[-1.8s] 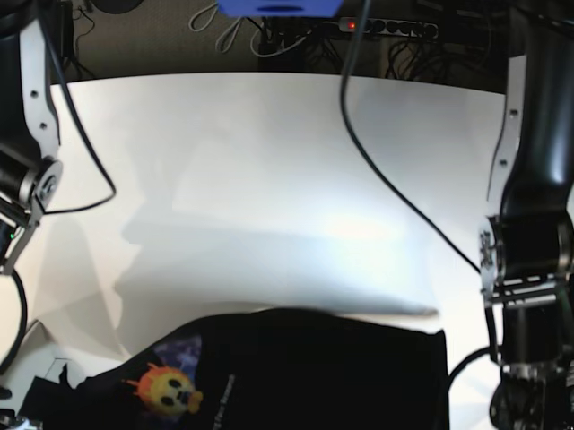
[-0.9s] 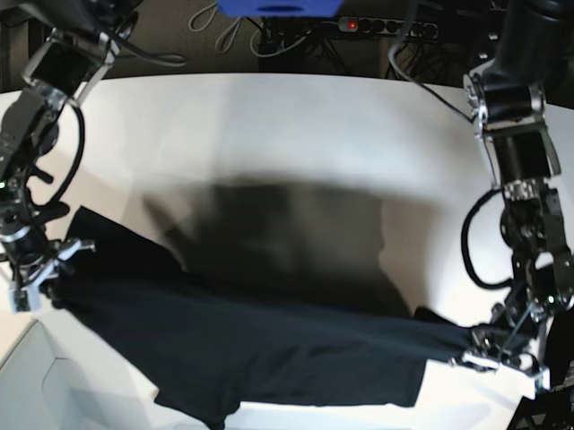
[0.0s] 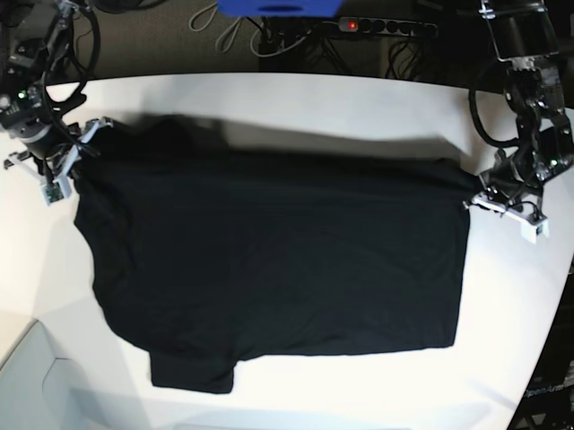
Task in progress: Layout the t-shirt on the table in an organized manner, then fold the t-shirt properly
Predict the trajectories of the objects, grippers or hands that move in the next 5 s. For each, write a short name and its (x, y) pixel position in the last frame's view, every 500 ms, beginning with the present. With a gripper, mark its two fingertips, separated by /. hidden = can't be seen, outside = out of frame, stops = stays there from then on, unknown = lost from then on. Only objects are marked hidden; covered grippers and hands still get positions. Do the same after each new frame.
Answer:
black t-shirt: (265, 254) (263, 243) (262, 240) (262, 240) (262, 239) (262, 238) stops
robot's left gripper: (483, 210)/(482, 210) (479, 183)/(478, 184) (478, 184)/(477, 184) (478, 184)/(477, 185) (478, 185)/(477, 186) (478, 186)/(477, 186) (480, 193)/(479, 194) (484, 168)/(473, 172) (530, 170)/(504, 183) (490, 134)/(463, 145) (492, 146)/(465, 157)
robot's right gripper: (80, 176)/(78, 176) (105, 178)/(102, 179) (92, 155)/(66, 160) (163, 122)/(139, 127) (177, 108)/(155, 112) (199, 98)/(196, 98) (210, 94)/(208, 95) (214, 80)/(191, 90) (193, 75)/(166, 84) (155, 77)/(127, 84) (155, 76)/(127, 83)

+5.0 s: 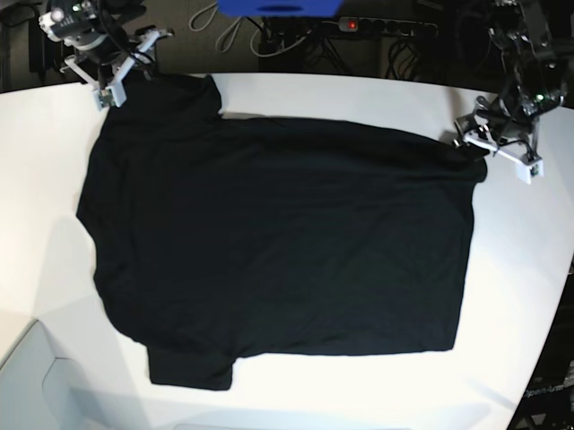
black t-shirt: (262, 234) (262, 234) (262, 234) (262, 234) (262, 233) (261, 232) (260, 240) (262, 254) (264, 265) (264, 270) (265, 273)
robot's left gripper: (492, 146)/(465, 157) (491, 156)/(467, 167) (478, 159)/(478, 159) (482, 170)/(482, 170) (483, 170)/(482, 170) (483, 172)/(482, 172) (486, 202)/(486, 203) (480, 214)/(479, 215) (474, 228)/(473, 228) (476, 260)/(476, 261) (464, 268)/(464, 268)
robot's right gripper: (155, 76)/(127, 83) (155, 78)/(127, 85) (142, 107)/(114, 115) (122, 119)/(94, 123) (122, 122)/(98, 125) (98, 131)/(96, 132) (91, 161)/(89, 162) (96, 196)/(94, 197) (111, 225)/(109, 225) (102, 248)/(100, 248) (113, 244)/(112, 244)

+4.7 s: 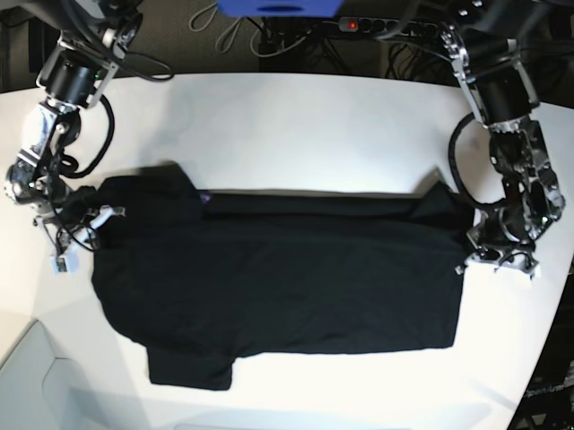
black t-shirt: (265, 272) (265, 273) (265, 273) (265, 273) (265, 273) (265, 273) (262, 266) (258, 254) (255, 242) (248, 262) (246, 266)
robot's left gripper: (470, 259)/(470, 259) (467, 270)/(466, 270) (478, 260)/(458, 280) (481, 225)/(455, 242) (486, 216)/(463, 235) (467, 225)/(442, 240) (460, 222)/(453, 226) (462, 222)/(460, 223) (461, 216)/(460, 217) (481, 260)/(479, 261) (475, 256)/(473, 257)
robot's right gripper: (106, 246)/(104, 246) (113, 245)/(112, 245) (115, 239)/(100, 239) (102, 221)/(83, 221) (85, 213)/(67, 211) (87, 211)/(69, 209) (88, 210)/(70, 209) (90, 203)/(87, 203) (62, 192)/(59, 192) (51, 222)/(48, 223) (46, 207)/(43, 208)

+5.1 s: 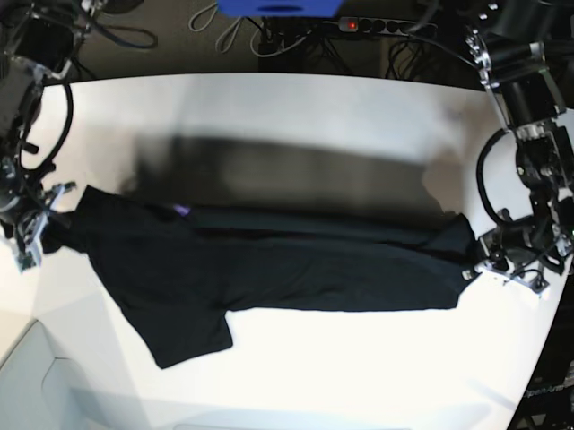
black t-shirt: (246, 265) (244, 256) (248, 245) (247, 233) (246, 244) (249, 227) (252, 210) (256, 196) stops
robot's left gripper: (475, 262)/(474, 263) (468, 238)/(466, 239) (463, 217)/(462, 217) (454, 205)/(453, 205) (463, 208)/(461, 208) (467, 175)/(466, 176) (460, 167)/(458, 168) (461, 147)/(460, 148) (461, 138)/(460, 138) (483, 147)/(467, 154) (505, 202)/(488, 209)
robot's right gripper: (42, 229)/(39, 230) (41, 213)/(38, 214) (46, 192)/(44, 194) (41, 185)/(38, 187) (33, 192)/(30, 194) (27, 155)/(24, 156) (48, 138)/(45, 139) (48, 125)/(45, 126) (52, 128)/(49, 129) (60, 120)/(38, 127) (44, 134)/(20, 140)

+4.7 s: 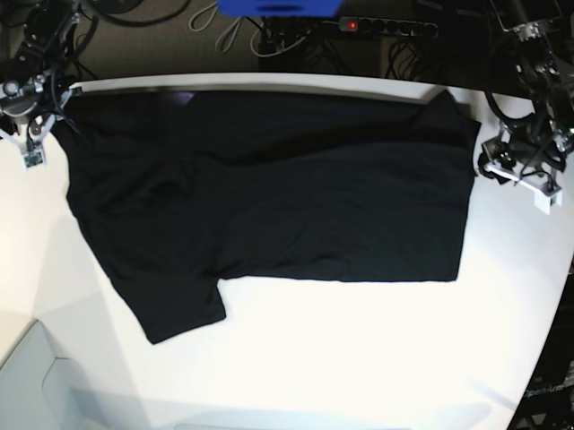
black t-shirt: (257, 193) (257, 193) (257, 193) (257, 193) (257, 193) (256, 193) (255, 200) (255, 203) (255, 203) (256, 205) (258, 214)
robot's left gripper: (499, 166)/(483, 174) (500, 192)/(481, 201) (484, 162)/(450, 180) (469, 158)/(445, 171) (461, 154)/(447, 162) (456, 178)/(455, 179) (464, 203)/(463, 203) (464, 225)/(462, 226) (462, 213)/(461, 213) (462, 207)/(461, 208) (478, 219)/(477, 220)
robot's right gripper: (45, 124)/(22, 130) (44, 133)/(20, 139) (45, 134)/(21, 139) (45, 133)/(21, 139) (45, 134)/(21, 139) (45, 133)/(21, 139) (45, 133)/(21, 139) (51, 135)/(26, 140) (156, 150)/(154, 151) (241, 132)/(240, 133) (236, 143)/(234, 144)

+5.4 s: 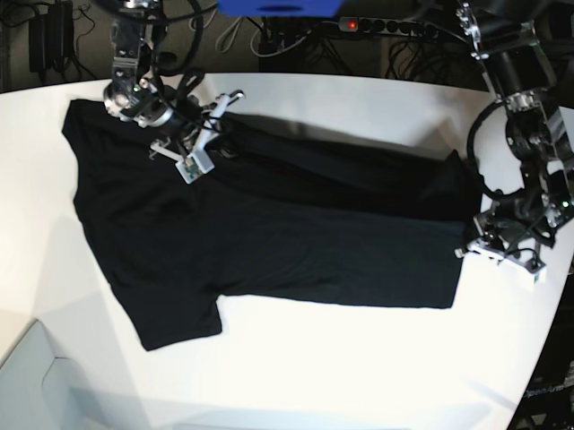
robot's left gripper: (474, 248)/(473, 248) (440, 249)/(438, 250) (457, 248)/(445, 253) (466, 211)/(439, 218) (454, 178)/(428, 186) (445, 176)/(444, 176) (476, 234)/(475, 234) (484, 218)/(484, 218) (473, 174)/(472, 174) (492, 178)/(491, 178) (483, 141)/(483, 141)
robot's right gripper: (226, 146)/(225, 147) (225, 146)/(223, 147) (224, 146)/(223, 147) (224, 146)/(223, 147) (224, 147)/(223, 147) (224, 147)/(223, 147) (224, 147)/(222, 147) (224, 147)/(222, 147) (218, 146)/(217, 147) (214, 144)/(213, 145) (214, 144)/(212, 145)

